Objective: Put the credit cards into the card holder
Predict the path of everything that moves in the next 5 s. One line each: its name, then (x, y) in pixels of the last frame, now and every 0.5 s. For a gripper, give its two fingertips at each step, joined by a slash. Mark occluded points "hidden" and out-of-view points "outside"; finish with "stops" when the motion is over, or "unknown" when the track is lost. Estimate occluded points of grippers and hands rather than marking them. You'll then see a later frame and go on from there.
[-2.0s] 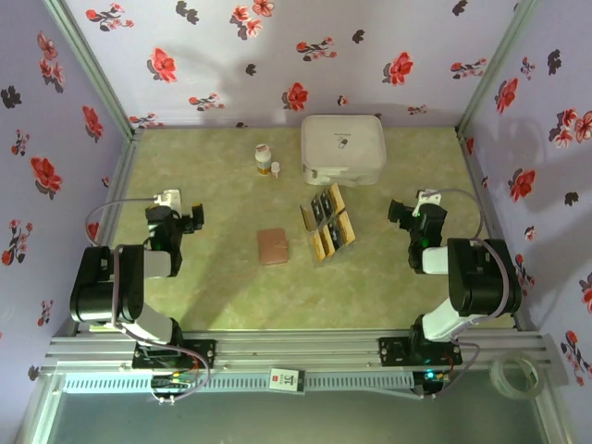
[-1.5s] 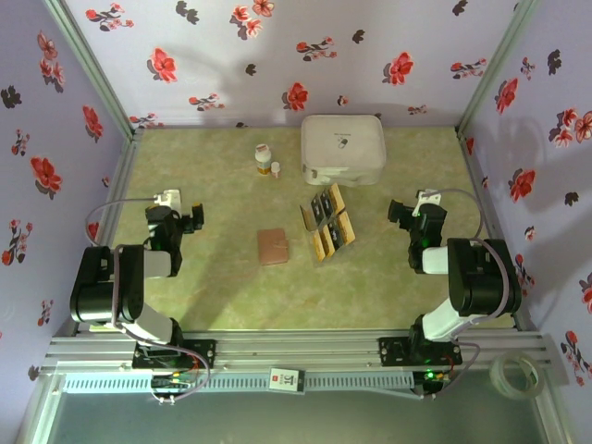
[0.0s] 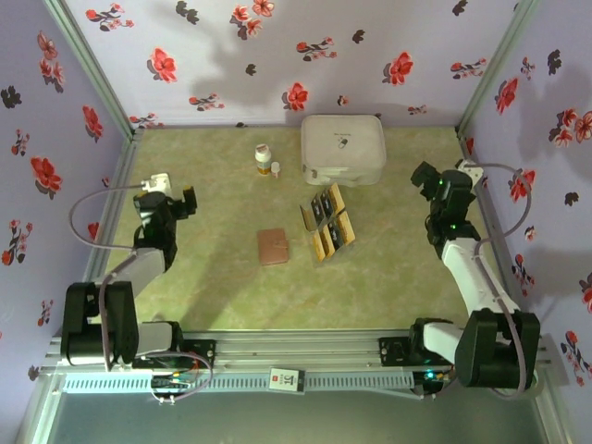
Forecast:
robot's left gripper: (150, 193)/(184, 188) (166, 193)/(199, 180) (182, 218)/(213, 205) (182, 220)/(213, 208) (182, 220)/(213, 207) (185, 221)/(215, 208) (187, 222)/(217, 210) (189, 222)/(219, 210) stops
robot's right gripper: (428, 168)/(456, 187) (336, 196)/(362, 201) (277, 238)/(302, 236) (271, 227)/(296, 227) (285, 221)/(310, 222) (270, 230)/(295, 230) (274, 253)/(295, 256) (273, 249)/(292, 253) (272, 250)/(289, 255) (278, 254)/(285, 256) (277, 249)/(277, 249)

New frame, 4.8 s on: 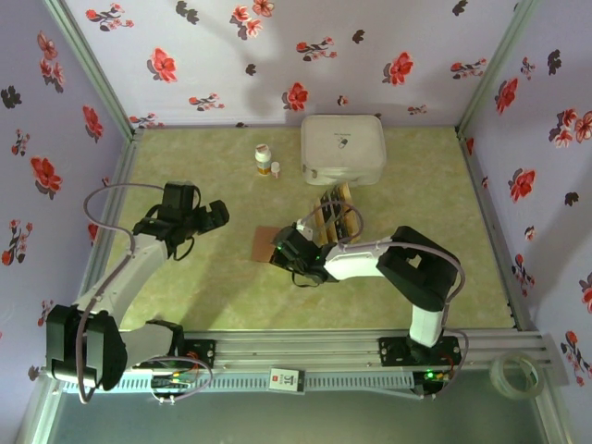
brown leather card holder: (267, 244) (264, 233) (261, 222) (254, 210) (249, 203) (253, 203) (253, 205) (248, 210) (244, 213) stops
robot's left gripper: (190, 224)/(221, 212) (201, 222)/(229, 208) (223, 205)/(243, 187) (238, 201)/(248, 185) (244, 192)/(249, 182) (245, 190)/(248, 183) (246, 188)/(247, 187) (243, 187)/(244, 187) (236, 193)/(237, 192) stops
robot's right gripper: (279, 253)/(279, 253) (272, 238)/(272, 238) (272, 227)/(272, 227) (270, 213)/(270, 213) (262, 210)/(262, 210) (268, 212)/(268, 212) (268, 213)/(268, 213) (271, 213)/(289, 220) (254, 211)/(279, 210) (245, 210)/(271, 209) (254, 214)/(274, 213)

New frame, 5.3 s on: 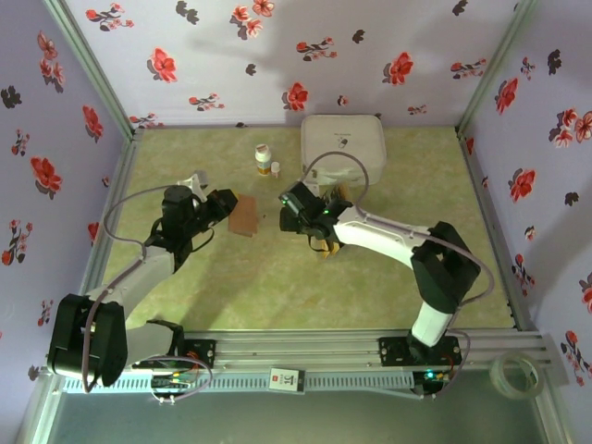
brown leather card holder: (243, 215) (243, 215) (243, 215) (243, 215) (244, 222) (251, 227) (254, 228) (248, 232) (248, 235) (249, 235) (254, 235)
robot's left gripper: (236, 194)/(237, 194) (236, 195)/(237, 194) (236, 195)/(237, 194) (236, 195)/(237, 194) (237, 199)/(238, 198) (237, 215)/(244, 211) (236, 220)/(246, 212) (231, 221)/(242, 214) (224, 228)/(237, 221) (222, 230)/(239, 225) (224, 234)/(242, 230)
robot's right gripper: (287, 219)/(307, 220) (269, 211)/(287, 213) (264, 209)/(273, 211) (265, 215)/(269, 217) (265, 216)/(265, 216) (264, 216)/(265, 216) (257, 210)/(258, 210) (256, 211)/(256, 212) (264, 216)/(264, 216) (278, 223)/(278, 223) (294, 229)/(295, 230)

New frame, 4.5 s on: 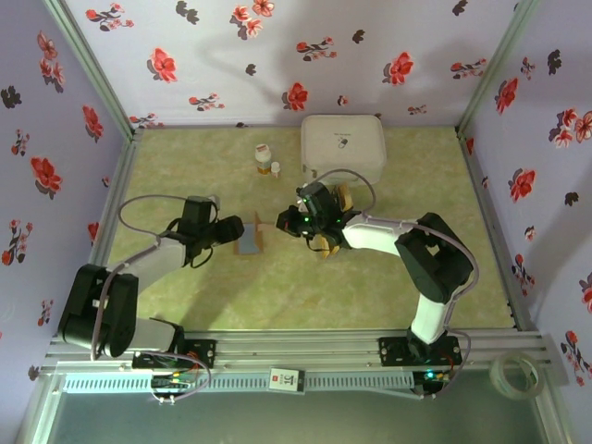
brown leather card holder: (249, 235) (254, 235) (260, 236) (259, 236) (257, 239) stops
robot's left gripper: (222, 231)/(239, 225) (224, 234)/(242, 230) (226, 232)/(243, 229) (237, 228)/(242, 227) (239, 228)/(239, 228) (238, 235)/(238, 235) (233, 234)/(244, 231) (238, 226)/(243, 224) (237, 226)/(244, 223) (222, 226)/(236, 220) (225, 229)/(234, 225)
robot's right gripper: (278, 223)/(278, 223) (294, 230)/(295, 230) (295, 233)/(296, 233) (291, 235)/(292, 235) (284, 234)/(295, 234) (270, 247)/(274, 247) (273, 251)/(275, 251) stops

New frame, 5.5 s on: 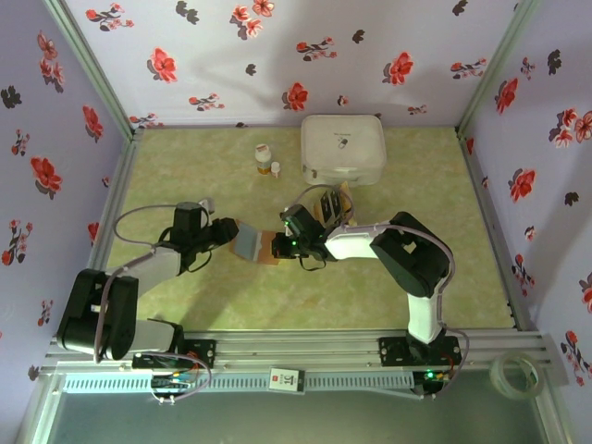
robot's left gripper: (229, 229)/(236, 225) (234, 225)/(234, 225) (248, 224)/(248, 224) (245, 226)/(245, 226) (241, 230)/(241, 230) (223, 243)/(235, 239) (218, 247)/(230, 242) (223, 222)/(236, 218) (246, 228)/(254, 225) (246, 246)/(252, 244) (242, 243)/(251, 241)
robot's right gripper: (275, 249)/(275, 249) (275, 248)/(275, 248) (277, 245)/(277, 245) (287, 236)/(288, 236) (274, 245)/(274, 245) (275, 246)/(275, 246) (275, 245)/(276, 245) (276, 239)/(276, 239) (277, 240)/(277, 240) (280, 243)/(281, 243) (282, 246)/(283, 246)

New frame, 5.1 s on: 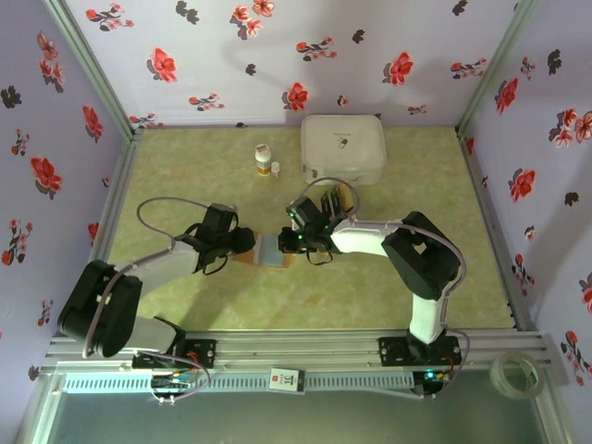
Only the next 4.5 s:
robot's left gripper: (241, 240)/(251, 238) (241, 241)/(251, 239) (244, 245)/(256, 243) (244, 248)/(258, 246) (247, 249)/(261, 247) (247, 250)/(262, 249) (248, 250)/(259, 250) (250, 247)/(261, 247) (250, 247)/(262, 247) (231, 234)/(252, 233)
robot's right gripper: (281, 244)/(284, 245) (279, 236)/(281, 236) (281, 240)/(282, 240) (281, 242)/(282, 242) (277, 240)/(277, 240) (273, 241)/(273, 241) (271, 240)/(273, 241) (270, 237)/(282, 238) (268, 237)/(280, 238) (253, 226)/(264, 229)

